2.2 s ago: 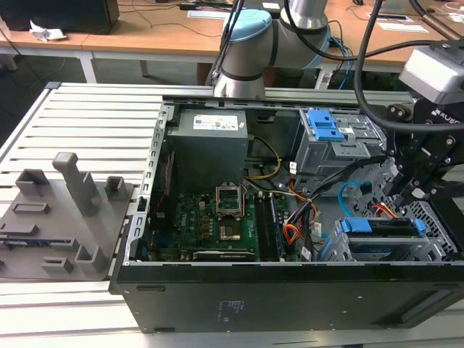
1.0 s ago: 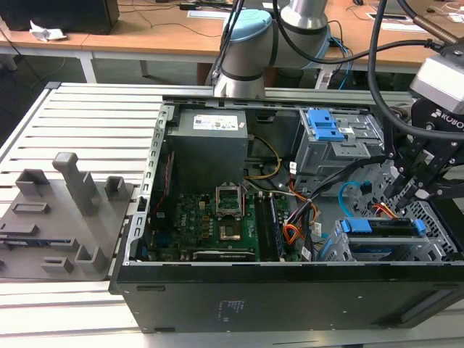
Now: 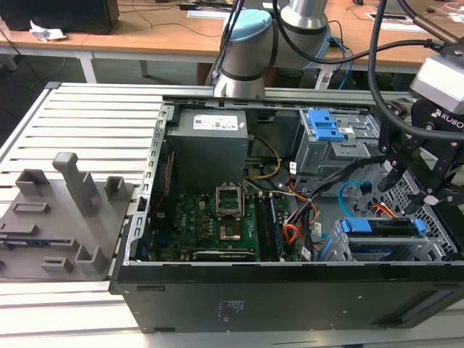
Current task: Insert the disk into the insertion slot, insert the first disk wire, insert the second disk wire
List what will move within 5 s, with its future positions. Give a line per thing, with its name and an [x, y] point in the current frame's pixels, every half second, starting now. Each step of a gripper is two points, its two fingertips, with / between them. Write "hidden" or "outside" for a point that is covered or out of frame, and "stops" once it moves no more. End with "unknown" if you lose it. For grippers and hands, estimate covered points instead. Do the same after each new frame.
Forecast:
blue SATA cable: [351, 194] [351, 194] [351, 194] [351, 194] [350, 195] [350, 195] [349, 196] [353, 203] stops
gripper: [388, 188]/[412, 207] [376, 179]/[398, 197] [363, 178]/[383, 196] [359, 183]/[379, 200] [361, 185]/[376, 198] [367, 190]/[370, 193] [367, 192]/[371, 195] [375, 206]/[378, 209] stops

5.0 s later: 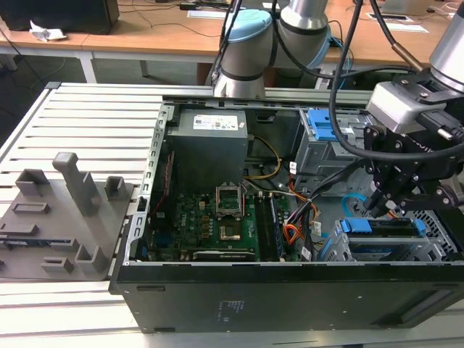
blue SATA cable: [355, 202] [356, 202] [357, 201] [358, 200] [359, 200] [361, 201] [362, 201] stops
gripper: [375, 208]/[378, 211] [374, 207]/[377, 211] [372, 207]/[374, 211] [372, 203]/[374, 207] [376, 208]/[377, 211] [381, 212]/[383, 215] [382, 212]/[384, 216] stops

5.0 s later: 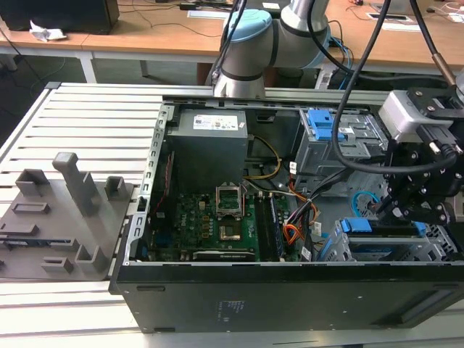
gripper: [385, 212]/[387, 216] [384, 213]/[386, 217] [384, 216]/[385, 219] [382, 217]/[384, 221] [383, 213]/[387, 221] [391, 201]/[395, 210] [398, 191]/[403, 200] [398, 191]/[403, 200] [401, 195]/[401, 196] stops

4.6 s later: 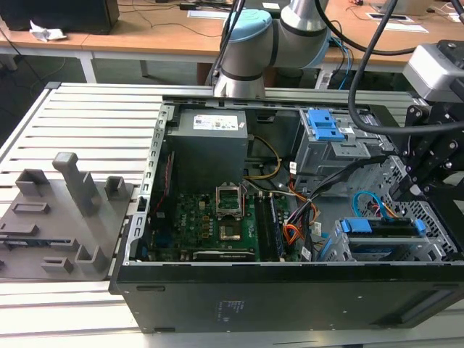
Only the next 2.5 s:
gripper: [401, 195]/[401, 195] [403, 195]/[404, 195] [406, 192]/[406, 192] [409, 188]/[409, 188] [413, 183]/[413, 184] [400, 183]/[400, 184]

